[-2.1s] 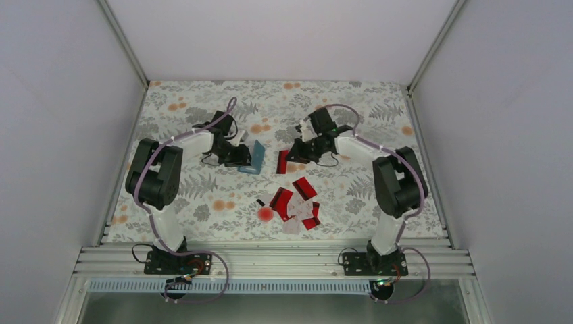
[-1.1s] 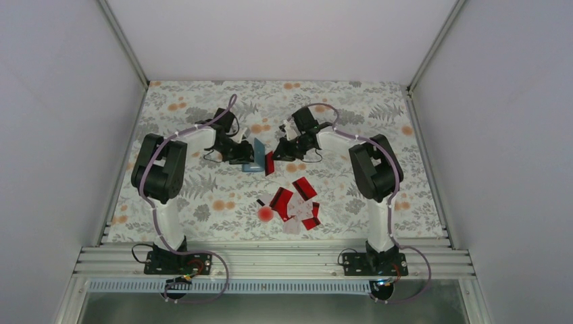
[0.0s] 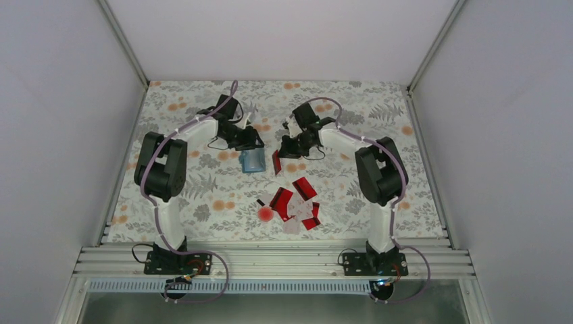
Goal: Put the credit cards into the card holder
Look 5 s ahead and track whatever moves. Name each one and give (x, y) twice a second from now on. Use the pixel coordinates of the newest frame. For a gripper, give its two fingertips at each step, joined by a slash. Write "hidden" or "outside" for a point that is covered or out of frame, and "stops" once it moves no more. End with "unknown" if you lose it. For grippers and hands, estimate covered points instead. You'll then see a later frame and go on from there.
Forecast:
robot's left gripper: (255, 147)/(263, 146) (245, 159)/(253, 157) (248, 142)/(259, 143) (255, 171)/(270, 178) (260, 175)/(273, 180) (259, 174)/(272, 179) (259, 173)/(272, 178) (261, 174)/(273, 178) (267, 174)/(279, 179) (270, 172)/(282, 176) (270, 170)/(282, 175)
robot's right gripper: (279, 156)/(279, 156) (282, 152)/(283, 152) (282, 161)/(297, 161) (301, 179)/(326, 177) (294, 195)/(318, 186) (294, 188)/(313, 180) (297, 186)/(310, 181) (296, 185)/(309, 180) (297, 183)/(309, 181) (297, 190)/(318, 186) (299, 196)/(318, 191)

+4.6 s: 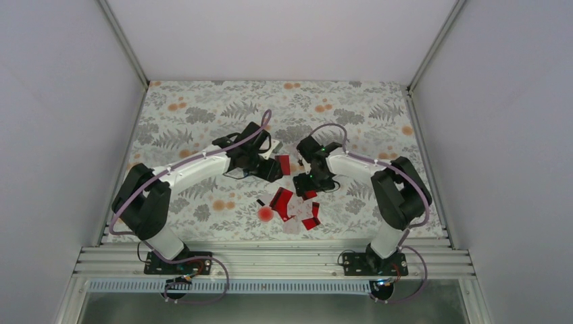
red card with black stripe: (308, 189) (305, 189) (303, 189) (301, 190) (300, 191) (299, 192) (299, 192) hidden hidden hidden (283, 128)
robot's left gripper: (270, 171)/(282, 176) (270, 170)/(282, 175) (270, 170)/(282, 175) (270, 170)/(282, 174) (271, 169)/(283, 174) (269, 167)/(281, 171) (263, 169)/(275, 173) (263, 168)/(274, 172) (263, 155)/(275, 158) (265, 138)/(276, 139) (269, 134)/(279, 134)
robot's right gripper: (297, 194)/(319, 189) (299, 197)/(315, 192) (298, 198)/(312, 194) (298, 197)/(309, 195) (292, 198)/(312, 193) (292, 200)/(310, 197) (293, 202)/(308, 200) (294, 199)/(309, 197) (296, 188)/(311, 186) (284, 161)/(299, 159) (275, 143)/(290, 142)

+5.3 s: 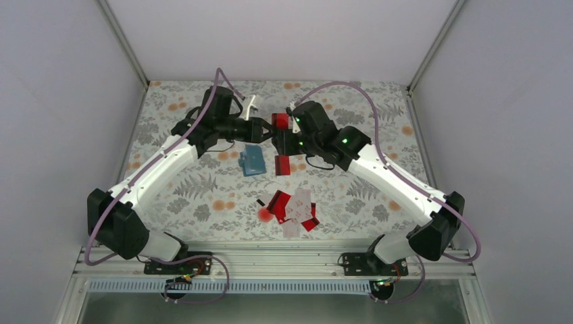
red card with black stripe: (280, 124) (283, 116) (289, 105) (295, 98) (296, 100) (295, 107) (296, 86) (295, 73) (294, 72) (294, 73) (259, 94)
robot's left gripper: (274, 131)/(277, 132) (277, 121)/(277, 121) (287, 107)/(287, 107) (290, 100)/(290, 101) (291, 100)/(293, 103) (270, 102)/(277, 104) (275, 93)/(278, 94) (284, 82)/(284, 82) (290, 76)/(290, 76) (291, 73)/(291, 73) (263, 79)/(264, 79)
robot's right gripper: (273, 140)/(288, 138) (273, 131)/(299, 129) (298, 109)/(303, 107) (297, 102)/(297, 102) (297, 100)/(297, 99) (296, 102)/(297, 102) (299, 76)/(299, 76) (299, 64)/(300, 64) (298, 64)/(298, 64) (297, 66)/(297, 66) (292, 72)/(306, 77)

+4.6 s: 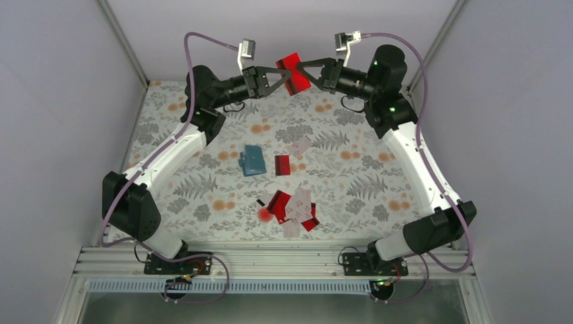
blue card holder: (253, 161) (253, 161) (253, 161) (253, 161) (253, 162) (252, 163) (253, 162) (256, 161) (258, 161) (265, 161) (266, 160)
red card with black stripe: (283, 165) (283, 165) (283, 165) (283, 165) (283, 165) (283, 165) (283, 165) (283, 165) (285, 165) (294, 166) (295, 166)
red card with black stripe: (294, 73) (246, 102) (215, 140) (211, 153) (215, 153) (219, 153) (231, 153) (246, 155) (250, 159) (252, 156) (260, 148)
robot's left gripper: (290, 73)/(290, 73) (244, 91)/(244, 91) (212, 142)/(212, 142) (209, 152)/(209, 152) (211, 151)/(212, 151) (214, 151)/(215, 151) (229, 149)/(229, 149) (245, 155)/(245, 154) (248, 158)/(249, 158) (250, 156)/(250, 156) (260, 149)/(261, 149)
robot's right gripper: (297, 66)/(298, 67) (278, 89)/(298, 94) (242, 163)/(266, 153) (248, 169)/(268, 159) (249, 167)/(266, 159) (253, 165)/(263, 160) (263, 162)/(272, 161) (260, 164)/(267, 165) (265, 161)/(276, 162) (279, 160)/(291, 160) (281, 160)/(294, 160)

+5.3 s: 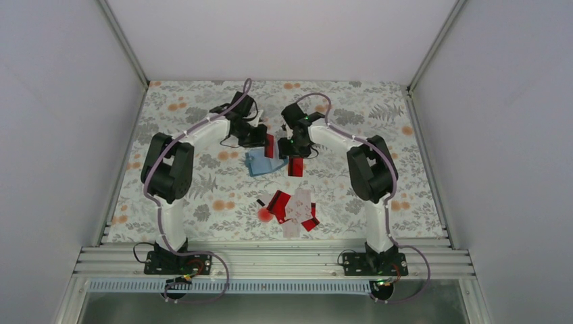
red card with black stripe: (295, 166) (295, 166) (295, 166) (294, 168) (283, 174) (275, 179) stops
red card with black stripe: (268, 146) (270, 147) (272, 148) (273, 150) (265, 153) (258, 155) (256, 155) (258, 155) (257, 158) stops
robot's left gripper: (268, 144)/(269, 144) (275, 150)/(276, 150) (277, 148)/(278, 148) (273, 149)/(273, 149) (260, 153)/(260, 153) (259, 155)/(259, 155) (255, 154)/(255, 154) (257, 154)/(257, 153) (256, 158)/(256, 158) stops
robot's right gripper: (281, 157)/(294, 156) (286, 143)/(300, 143) (281, 152)/(289, 152) (289, 154)/(295, 154) (285, 161)/(289, 161) (278, 168)/(280, 168) stops

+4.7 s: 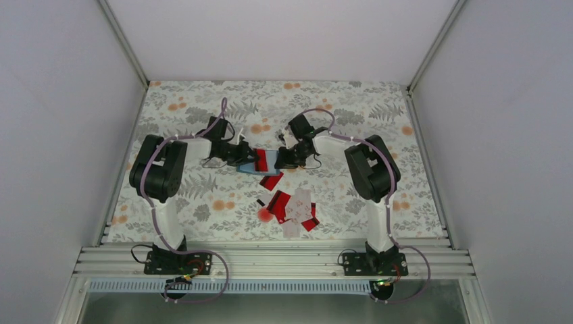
robot's right gripper: (276, 168)/(278, 168) (276, 168)/(277, 168) (276, 168)/(277, 168) (275, 168)/(277, 168) (275, 168)/(277, 168) (275, 168)/(277, 168) (273, 167)/(280, 167) (280, 164)/(284, 164) (288, 160)/(290, 159) stops

